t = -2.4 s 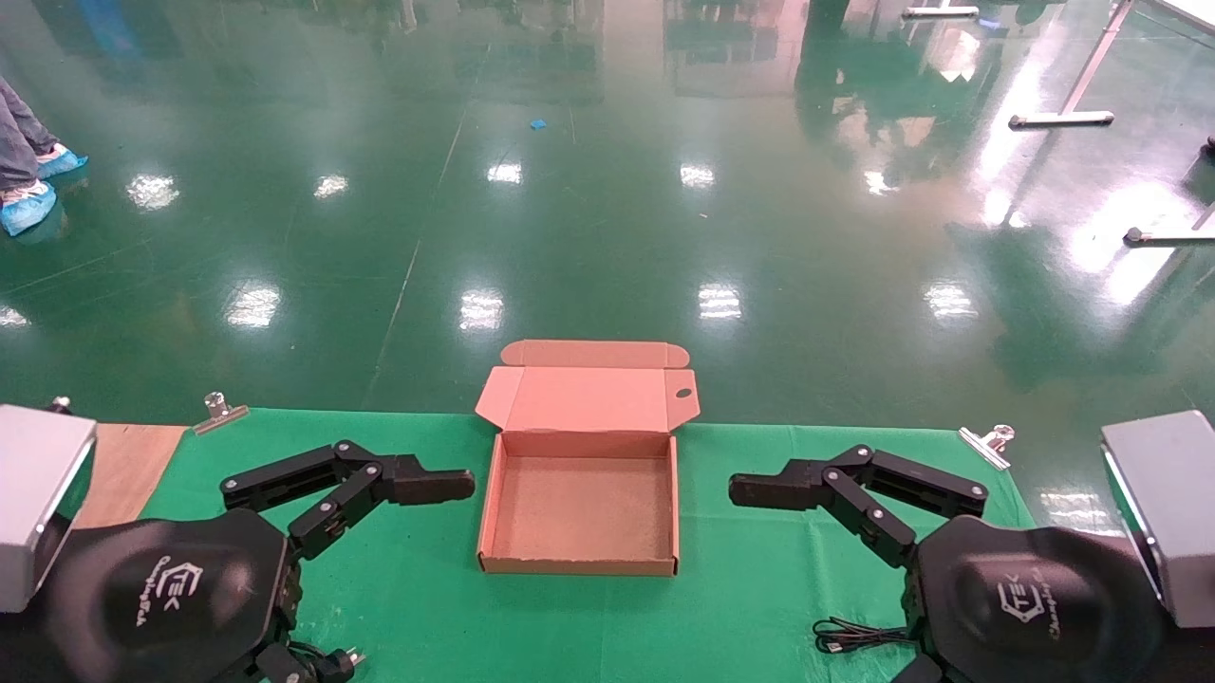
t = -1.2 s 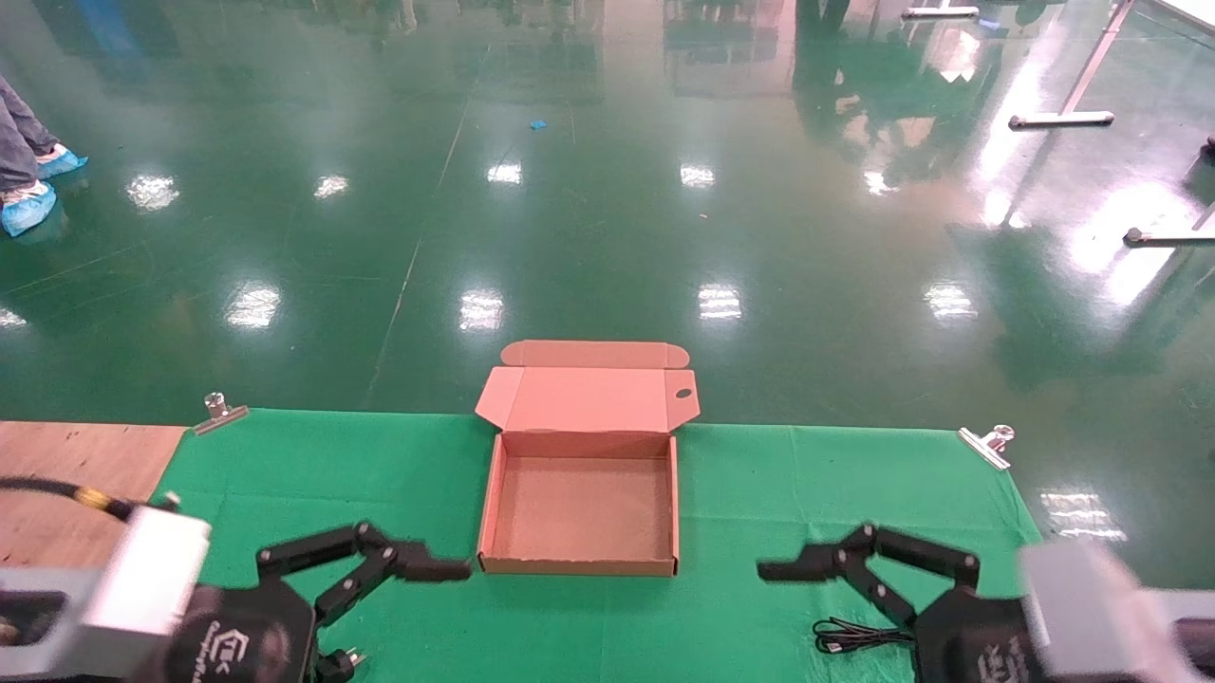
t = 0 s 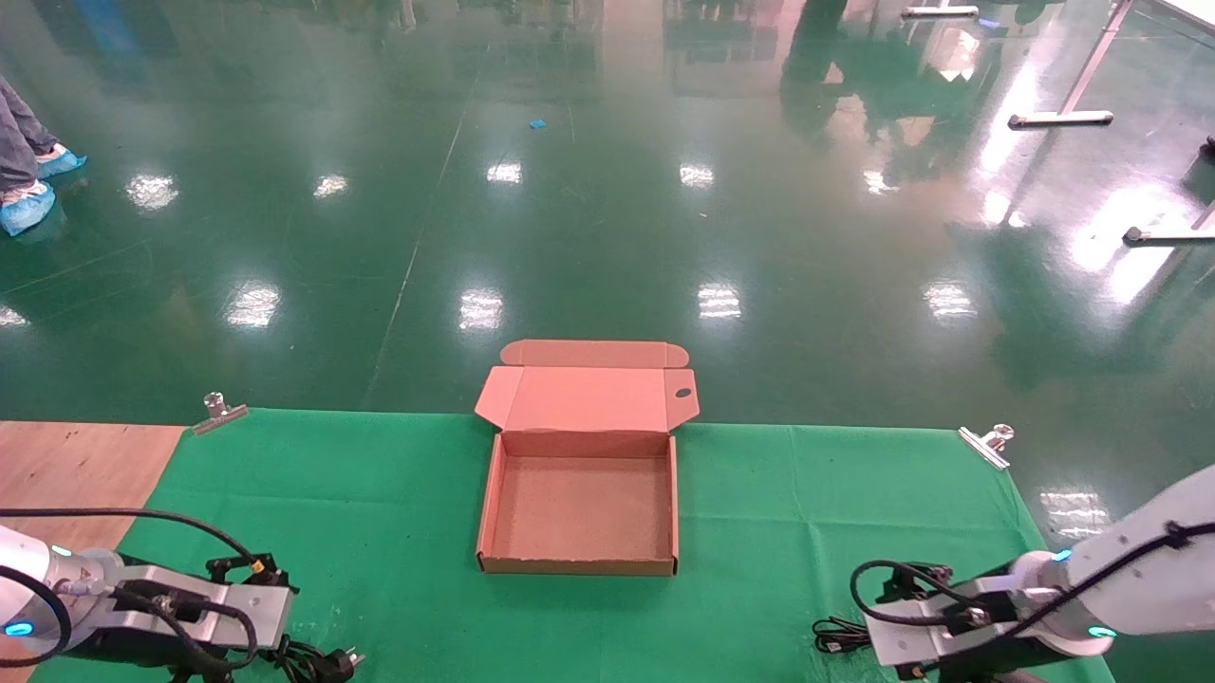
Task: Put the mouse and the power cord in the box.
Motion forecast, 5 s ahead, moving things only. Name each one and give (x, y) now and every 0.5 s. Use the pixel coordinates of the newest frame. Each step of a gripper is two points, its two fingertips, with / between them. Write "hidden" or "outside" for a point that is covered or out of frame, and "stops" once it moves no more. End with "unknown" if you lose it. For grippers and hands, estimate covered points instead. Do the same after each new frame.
bundled black power cord: (289, 658) (289, 658) (289, 658) (289, 658) (289, 658) (287, 652) (290, 638) (312, 578) (402, 462) (482, 378) (509, 389)
black wired mouse: (1023, 681) (1023, 681) (1023, 681) (1023, 681) (1023, 681) (1023, 681) (1011, 673) (930, 619) (756, 481) (701, 446) (692, 440)
robot's left gripper: outside/(287, 606) outside/(282, 609) outside/(287, 605) (252, 680)/(276, 599) (255, 675)/(275, 603) (264, 665)/(277, 620) (270, 649)/(275, 629) (288, 583)/(293, 564) (383, 449)/(388, 432) (453, 383)/(457, 366) (484, 369)/(487, 354)
robot's right gripper: outside/(880, 623) outside/(865, 607) (897, 681)/(871, 604) outside/(871, 607) (888, 681)/(865, 611) (876, 668)/(862, 628) (865, 649)/(861, 636) (834, 546)/(832, 539) (754, 430)/(752, 423) (659, 374)/(657, 368) (649, 372)/(648, 365)

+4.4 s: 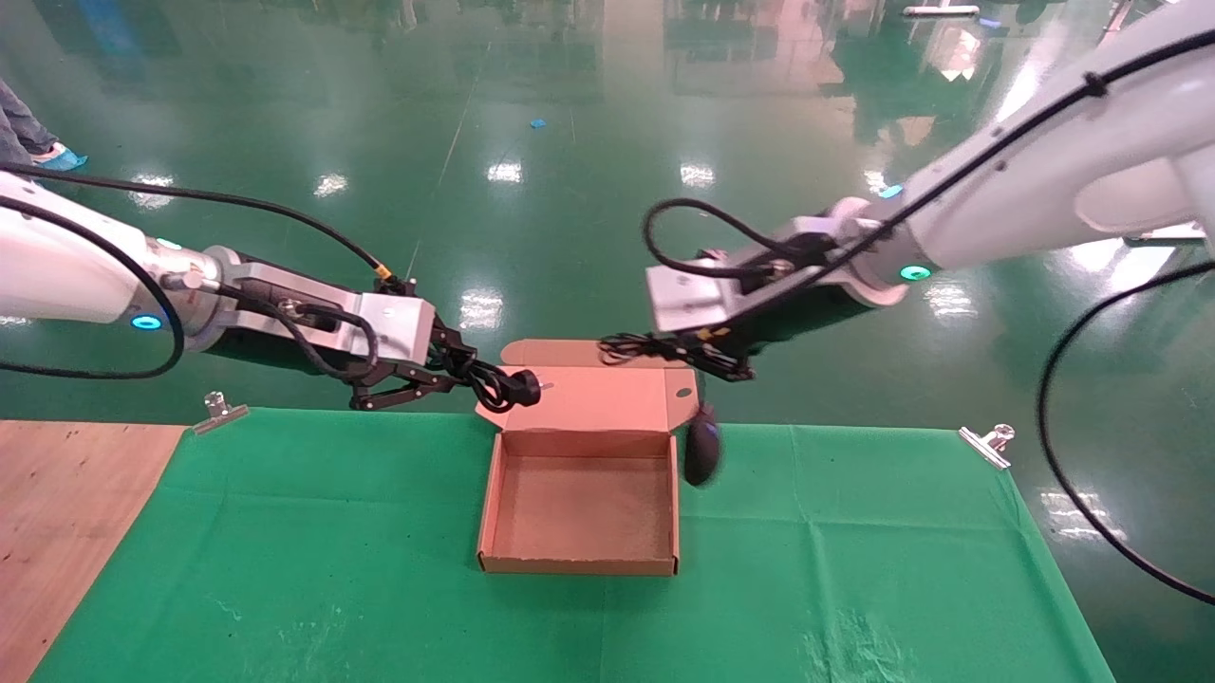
bundled black power cord: (477, 376) (504, 387) (540, 415) (573, 484) (573, 505) stops
black wired mouse: (702, 448) (694, 441) (707, 452) (740, 488) (738, 490) (685, 476) (638, 474) (628, 482) (624, 480) stops
robot's left gripper: (446, 388)/(450, 371) (476, 369)/(479, 353) (538, 415)/(539, 401) (566, 482)/(566, 468) (573, 496)/(574, 476) (547, 485)/(549, 444) (453, 496)/(447, 426) (376, 508)/(364, 432) stops
robot's right gripper: (672, 377)/(670, 370) (645, 372)/(643, 365) (686, 389)/(684, 382) (711, 407)/(709, 401) (708, 418)/(707, 411) (666, 404)/(665, 397) (604, 413)/(603, 407) (576, 445)/(575, 439) (571, 486)/(570, 480) (574, 528)/(573, 521) (577, 531)/(573, 513)

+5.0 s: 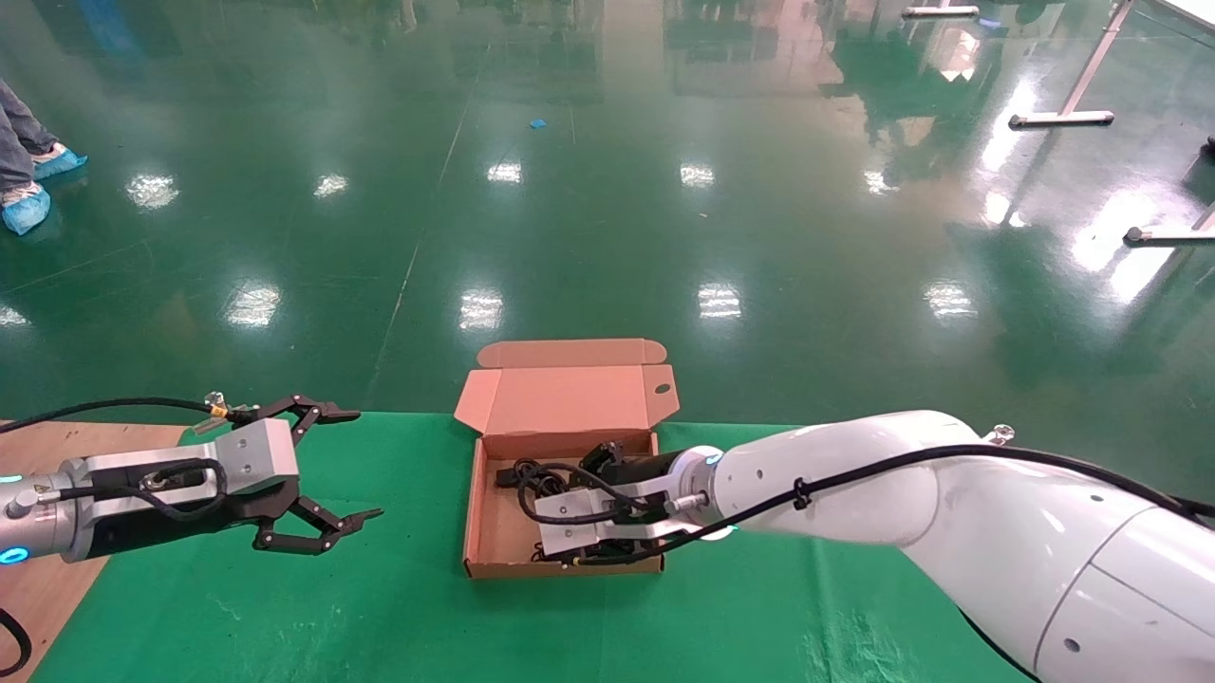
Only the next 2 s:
robot's left gripper: (368, 505)/(354, 429) (388, 501)/(371, 423) (429, 494)/(406, 410) (453, 510)/(431, 411) (460, 578)/(448, 447)
robot's right gripper: (577, 531)/(573, 513) (574, 575)/(569, 525) (560, 627)/(572, 545) (577, 631)/(601, 531) (656, 650)/(674, 519)

